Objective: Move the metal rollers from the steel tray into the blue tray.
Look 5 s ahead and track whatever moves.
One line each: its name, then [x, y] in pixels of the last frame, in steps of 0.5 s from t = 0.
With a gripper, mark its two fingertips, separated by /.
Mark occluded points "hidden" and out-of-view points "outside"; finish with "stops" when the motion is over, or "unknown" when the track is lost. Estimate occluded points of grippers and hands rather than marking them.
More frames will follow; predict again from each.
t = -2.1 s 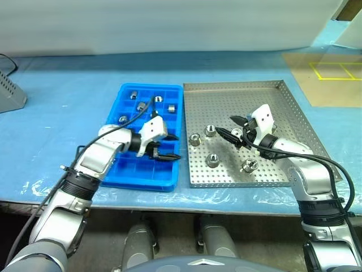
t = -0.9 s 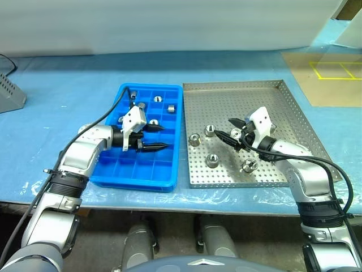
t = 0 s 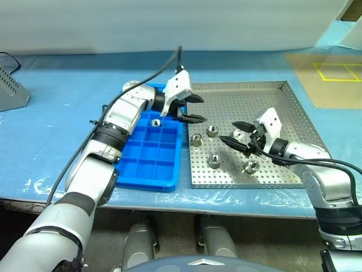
metal roller: [214, 162] [214, 162] [210, 160] [206, 160] [203, 160] [204, 140] [171, 114] [119, 119] [124, 133] [127, 139] [128, 142]
metal roller: [252, 167] [252, 167] [247, 164] [243, 162] [239, 160] [236, 159] [243, 165] [261, 176] [261, 175] [258, 174] [257, 173]
metal roller: [197, 140] [197, 140] hidden hidden hidden [180, 141] [190, 140] [209, 140] hidden hidden hidden
metal roller: [212, 131] [212, 131] [207, 130] [203, 129] [199, 129] hidden [194, 129] hidden hidden hidden hidden
metal roller: [238, 135] [238, 135] [232, 133] [227, 132] [223, 131] [219, 130] [219, 130] hidden hidden hidden hidden
left gripper: [208, 120]/[205, 101] [211, 149]/[221, 129] [206, 163]/[216, 145] [204, 168]/[213, 153] [205, 169]/[210, 157] [206, 147]/[210, 138] [178, 122]/[178, 108] [129, 122]/[124, 112] [133, 137]/[127, 126] [137, 143]/[132, 130] [144, 141]/[136, 122]
right gripper: [218, 137]/[231, 123] [227, 139]/[243, 128] [233, 151]/[249, 138] [231, 165]/[245, 150] [232, 164]/[247, 150] [230, 161]/[244, 146] [199, 143]/[209, 125] [168, 140]/[172, 121] [165, 145]/[168, 125] [169, 145]/[172, 125] [173, 146]/[176, 126]

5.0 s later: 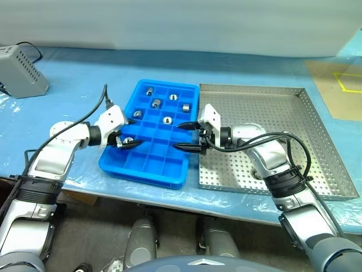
metal roller: [128, 142] hidden hidden hidden hidden [129, 147] hidden [111, 158] [95, 170] stops
metal roller: [257, 173] [259, 171] [259, 171] [258, 170] [257, 170] [256, 169] [254, 168] [241, 160] [225, 154] [225, 153] [224, 150]
metal roller: hidden [205, 140] [204, 140] [203, 141] [202, 141] [201, 141] [199, 141] [190, 141] hidden hidden hidden
metal roller: hidden hidden hidden hidden hidden hidden [242, 138] hidden hidden hidden [204, 126]
left gripper: [144, 141]/[136, 122] [174, 152]/[170, 131] [183, 157]/[182, 136] [187, 158]/[187, 137] [187, 153]/[187, 132] [198, 144]/[197, 121] [227, 144]/[227, 120] [248, 170]/[252, 147] [237, 165]/[238, 145] [233, 165]/[233, 148] [231, 161]/[230, 146]
right gripper: [173, 146]/[176, 126] [181, 139]/[187, 121] [193, 141]/[202, 124] [198, 142]/[209, 126] [199, 142]/[210, 126] [211, 137]/[223, 122] [241, 135]/[256, 122] [271, 163]/[290, 152] [275, 170]/[295, 160] [273, 169]/[294, 159] [269, 167]/[290, 157]

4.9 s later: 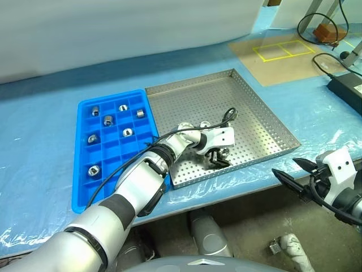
metal roller: [94, 171] [92, 173] [90, 174] [102, 167] [132, 148] hidden hidden [140, 143] [135, 145] hidden hidden
metal roller: [224, 153] [223, 138] [223, 122] [198, 110] [148, 109] [145, 118] [157, 125] [161, 133] [155, 134] hidden hidden
metal roller: hidden hidden [165, 142] [177, 142] [206, 142] [216, 143] [214, 142] [214, 142] [209, 142] [202, 141] [198, 141]
metal roller: hidden hidden [177, 130] [190, 131] [222, 135] hidden hidden hidden [224, 134] [218, 132] [214, 131]
metal roller: [205, 126] [203, 127] [201, 127] [200, 127] hidden hidden hidden hidden [251, 139] [244, 137] [239, 136]
left gripper: [231, 165]/[230, 149] [231, 147]/[230, 133] [230, 130]/[231, 117] [207, 118]/[206, 103] [160, 115]/[154, 102] [157, 122]/[150, 111] [168, 129]/[161, 119] [174, 118]/[164, 104] [207, 108]/[201, 88] [212, 118]/[211, 98] [201, 135]/[203, 118]
right gripper: [271, 169]/[292, 159] [261, 160]/[281, 148] [251, 151]/[269, 137] [216, 136]/[228, 119] [173, 132]/[177, 111] [165, 134]/[167, 113] [169, 135]/[173, 115] [176, 133]/[180, 112] [215, 120]/[227, 104] [226, 125]/[242, 112] [224, 134]/[241, 123]

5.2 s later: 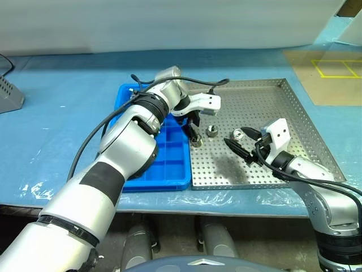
metal roller: hidden hidden hidden hidden hidden hidden [125, 149] [140, 144] stops
metal roller: hidden hidden hidden hidden hidden hidden [146, 135] [161, 132] stops
metal roller: [196, 141] [195, 141] [193, 139] [190, 137] [187, 135] [190, 126] [176, 114] [150, 118] [146, 151] [148, 159] [149, 159]
metal roller: [212, 131] [210, 131] [206, 131] [202, 130] [199, 130] [198, 129] hidden [236, 138] [233, 137] stops
metal roller: [238, 135] [236, 134] [231, 133] [227, 132] [224, 131] [223, 131] [232, 134] hidden hidden hidden hidden
left gripper: [197, 142]/[199, 126] [195, 150]/[198, 133] [192, 149]/[196, 134] [189, 147]/[194, 132] [186, 144]/[190, 131] [192, 134]/[193, 121] [179, 123]/[180, 109] [156, 125]/[153, 112] [152, 158]/[149, 145] [161, 154]/[158, 142] [173, 141]/[170, 127]
right gripper: [223, 138]/[240, 128] [223, 144]/[240, 133] [224, 146]/[242, 136] [225, 146]/[242, 136] [224, 143]/[242, 133] [217, 137]/[233, 125] [193, 128]/[202, 110] [167, 133]/[168, 111] [164, 144]/[164, 122] [178, 139]/[179, 119] [193, 131]/[198, 113]

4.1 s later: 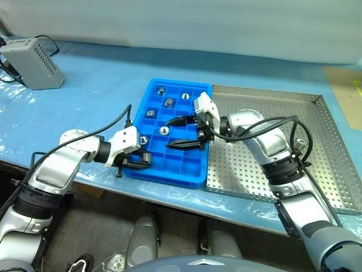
metal roller: [143, 141] [142, 141] [141, 142] [139, 142] [135, 143] stops
metal roller: [164, 131] [163, 131] [162, 131] hidden hidden hidden hidden hidden hidden [154, 132] [155, 132]
metal roller: [232, 137] [232, 137] [231, 136] [229, 135] [225, 135] [225, 134] [225, 133] [225, 133] [208, 121] [193, 118] [186, 122]
left gripper: [152, 165]/[149, 153] [163, 152]/[161, 139] [175, 138]/[173, 124] [193, 132]/[191, 118] [192, 133]/[191, 119] [191, 135]/[189, 121] [189, 135]/[188, 122] [189, 135]/[187, 121] [181, 131]/[178, 118] [164, 121]/[160, 109] [155, 118]/[149, 107]
right gripper: [165, 146]/[165, 124] [181, 137]/[183, 118] [196, 129]/[202, 112] [218, 125]/[227, 111] [210, 129]/[221, 118] [210, 131]/[220, 121] [210, 138]/[219, 127] [213, 135]/[219, 128] [195, 126]/[200, 116] [181, 124]/[184, 112] [175, 128]/[179, 117]

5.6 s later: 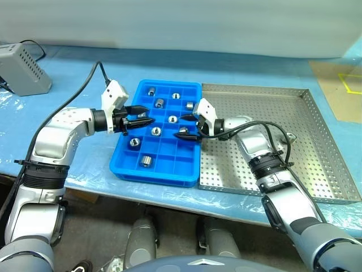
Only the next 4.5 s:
metal roller: hidden hidden [227, 95] [228, 103] [230, 143] [245, 153] [244, 151] [242, 151] [236, 150] [232, 145]
left gripper: [156, 120]/[150, 109] [178, 120]/[172, 109] [219, 112]/[211, 104] [232, 113]/[224, 101] [228, 114]/[220, 104] [217, 118]/[210, 107] [185, 131]/[182, 119] [186, 132]/[184, 120] [183, 135]/[180, 123] [181, 135]/[178, 123]
right gripper: [173, 134]/[179, 117] [206, 68]/[214, 60] [205, 53]/[207, 50] [199, 66]/[200, 62] [195, 67]/[196, 63] [214, 94]/[225, 89] [237, 135]/[247, 125] [235, 155]/[245, 143] [233, 156]/[240, 148] [232, 151]/[237, 144]

